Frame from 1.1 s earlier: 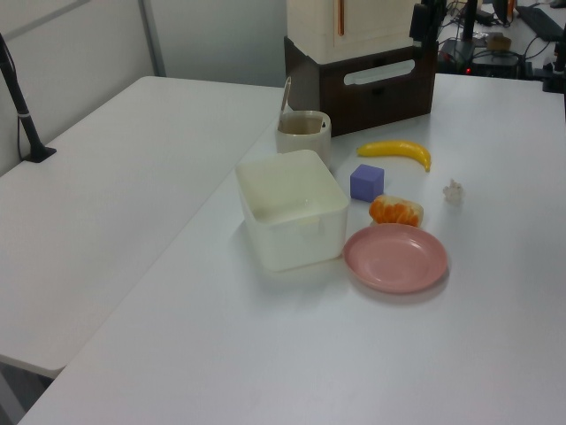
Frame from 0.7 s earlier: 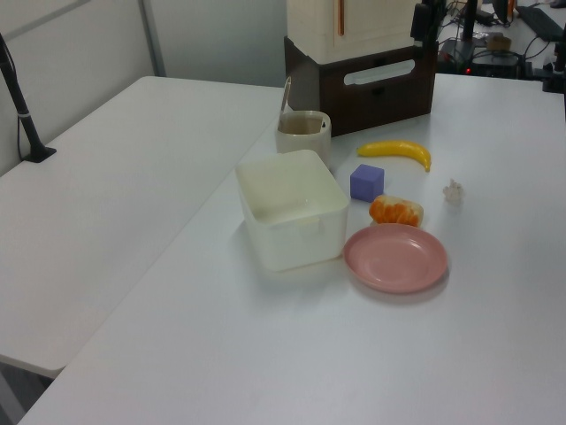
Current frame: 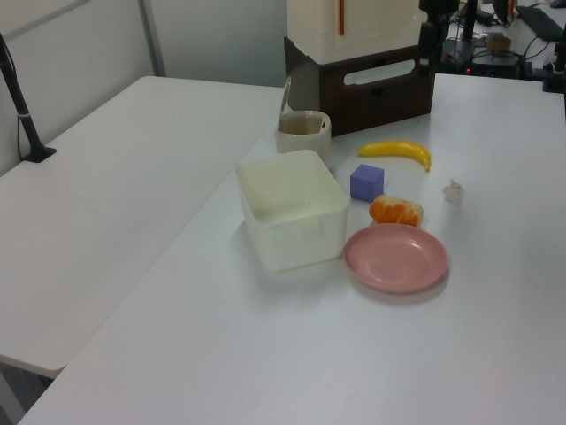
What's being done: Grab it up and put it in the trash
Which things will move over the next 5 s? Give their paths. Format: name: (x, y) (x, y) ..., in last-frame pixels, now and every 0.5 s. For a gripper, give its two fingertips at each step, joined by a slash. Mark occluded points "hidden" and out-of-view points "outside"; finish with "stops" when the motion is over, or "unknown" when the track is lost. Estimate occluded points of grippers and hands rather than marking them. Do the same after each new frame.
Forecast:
crumpled white paper ball: (453, 192) (453, 192) (453, 192) (453, 192) (453, 192) (453, 192) (453, 192) (452, 192) (444, 182) (404, 125) (355, 88)
gripper: (434, 63)/(424, 76) (430, 104)/(422, 119) (443, 133)/(438, 153) (456, 150)/(455, 174) (459, 156)/(460, 180) (460, 171)/(462, 196) (459, 177)/(461, 196) (456, 179)/(457, 195) (450, 181)/(450, 183) (406, 119)/(406, 121) (358, 75)/(356, 75)

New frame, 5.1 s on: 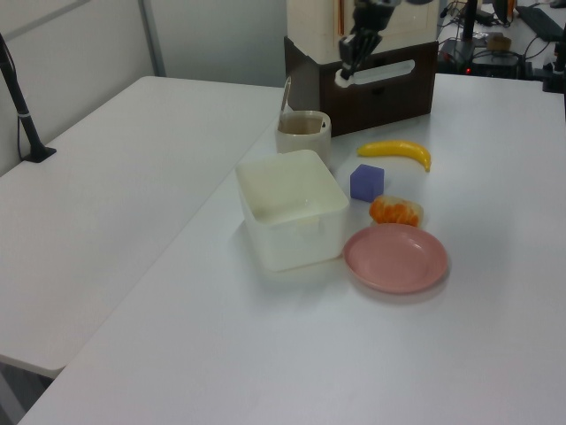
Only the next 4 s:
crumpled white paper ball: (343, 79) (322, 95) (315, 108) hidden hidden hidden hidden hidden hidden
gripper: (348, 77)/(346, 78) (324, 95)/(322, 95) (319, 104)/(316, 105) (330, 101)/(303, 109) (338, 95)/(315, 113) (382, 74)/(370, 94) (405, 53)/(391, 67) (424, 50)/(407, 61) (424, 52)/(406, 63)

